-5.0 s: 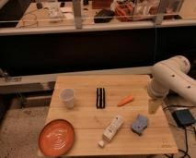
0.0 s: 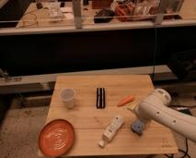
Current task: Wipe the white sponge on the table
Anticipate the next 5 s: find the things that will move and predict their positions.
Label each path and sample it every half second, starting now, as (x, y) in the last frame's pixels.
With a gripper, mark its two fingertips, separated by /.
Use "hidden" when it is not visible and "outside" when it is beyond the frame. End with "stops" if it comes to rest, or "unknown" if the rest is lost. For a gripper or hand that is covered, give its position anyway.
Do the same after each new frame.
robot's right gripper: (145, 130)/(128, 112) (145, 130)/(127, 113) (145, 129)/(127, 114) (145, 129)/(126, 115) (146, 129)/(126, 117) (146, 129)/(125, 118) (146, 128)/(126, 119) (146, 128)/(125, 119) (147, 128)/(126, 120) (147, 127)/(126, 121) (147, 127)/(126, 122)

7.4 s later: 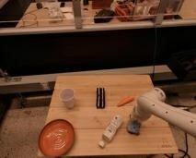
blue-gray sponge: (134, 125) (134, 125) (134, 125) (133, 124) (132, 122) (131, 120) (130, 120) (129, 120) (129, 120) (132, 120) (135, 118)
robot's right gripper: (141, 124)/(129, 122) (148, 124)/(127, 120) (146, 126)/(127, 121) (142, 126)/(130, 122) (144, 126)/(129, 121) (135, 122)/(129, 120) (130, 119)/(129, 119) (130, 119)/(128, 119) (129, 119)/(128, 119) (130, 118)/(129, 118) (135, 118)/(134, 117)

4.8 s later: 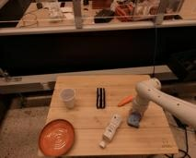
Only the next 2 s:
blue-gray sponge: (135, 118) (136, 119) (141, 122) (144, 128) (142, 134)
robot's right gripper: (135, 118)/(133, 117) (135, 118)/(134, 117) (145, 121)/(143, 121) (145, 127)/(144, 126) (143, 132)/(142, 131)

